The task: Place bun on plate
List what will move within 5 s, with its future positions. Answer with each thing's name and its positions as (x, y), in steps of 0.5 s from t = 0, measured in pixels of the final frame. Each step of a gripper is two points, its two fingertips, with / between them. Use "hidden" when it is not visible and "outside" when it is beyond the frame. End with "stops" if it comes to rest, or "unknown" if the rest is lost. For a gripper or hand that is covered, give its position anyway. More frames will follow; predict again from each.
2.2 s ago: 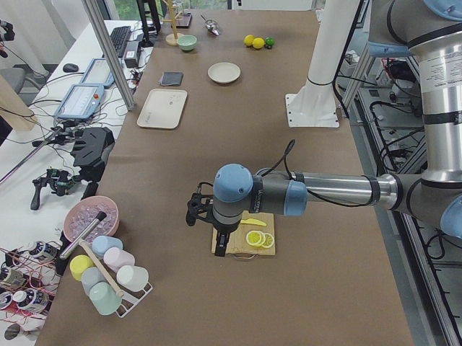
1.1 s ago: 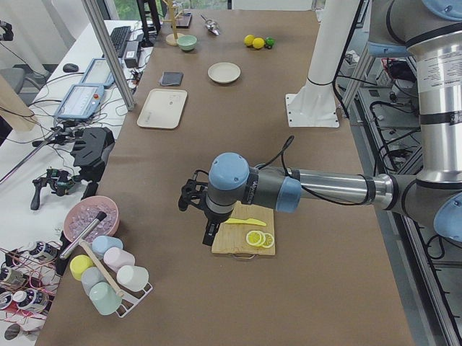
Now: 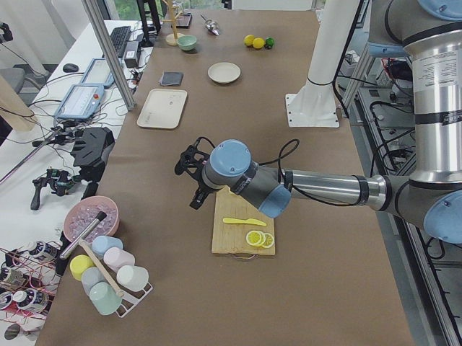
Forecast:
round cream plate: (224, 73) (224, 73) (224, 73) (224, 73) (224, 73) (224, 73) (225, 80) (225, 87) (236, 104) (238, 109) (238, 111)
robot's left gripper: (194, 204)/(209, 182) (209, 186)/(217, 164) (209, 189)/(217, 167) (209, 188)/(216, 167) (207, 186)/(215, 165) (205, 185)/(213, 164) (205, 185)/(213, 164) (205, 185)/(213, 164) (206, 185)/(213, 164) (206, 186)/(214, 165) (210, 191)/(215, 170)
robot's right gripper: (226, 8)/(224, 4) (225, 30)/(226, 25) (228, 51)/(229, 45) (228, 65)/(229, 59) (228, 69)/(229, 64) (228, 68)/(228, 67) (228, 67)/(228, 67) (230, 80)/(230, 80) (241, 95)/(241, 95) (239, 99)/(241, 96) (228, 81)/(232, 75)

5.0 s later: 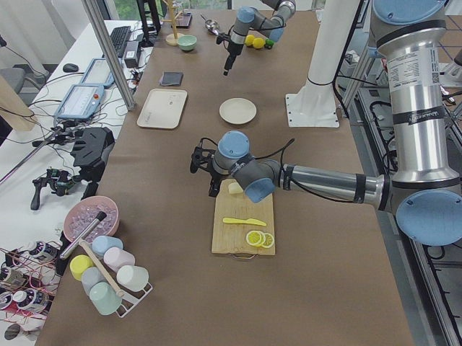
pale bun: (235, 188) (235, 188) (235, 188) (235, 188) (233, 164) (230, 139) (229, 119) (233, 111) (237, 104) stops
robot's left gripper: (211, 192)/(216, 171) (223, 195)/(226, 175) (234, 196)/(235, 179) (235, 198)/(236, 185) (234, 185)/(235, 181) (227, 156)/(227, 153) (232, 121)/(232, 118) (239, 111)/(239, 107) (240, 113)/(239, 102) (237, 111)/(236, 97) (223, 120)/(226, 108)
robot's right gripper: (227, 79)/(231, 73) (219, 56)/(221, 49) (219, 42)/(219, 36) (219, 40)/(219, 34) (219, 39)/(219, 33) (221, 35)/(222, 29) (228, 27)/(227, 20) (235, 19)/(233, 13) (239, 17)/(236, 11) (241, 15)/(238, 9) (242, 12)/(239, 6)

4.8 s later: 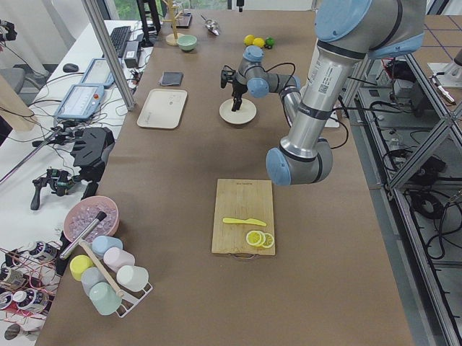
robot's left gripper: (232, 113)/(232, 100) (212, 135)/(217, 123) (195, 196)/(206, 179) (211, 245)/(219, 221) (218, 251)/(223, 225) (219, 250)/(224, 225) (219, 252)/(225, 226) (218, 250)/(224, 225) (216, 247)/(218, 221) stops

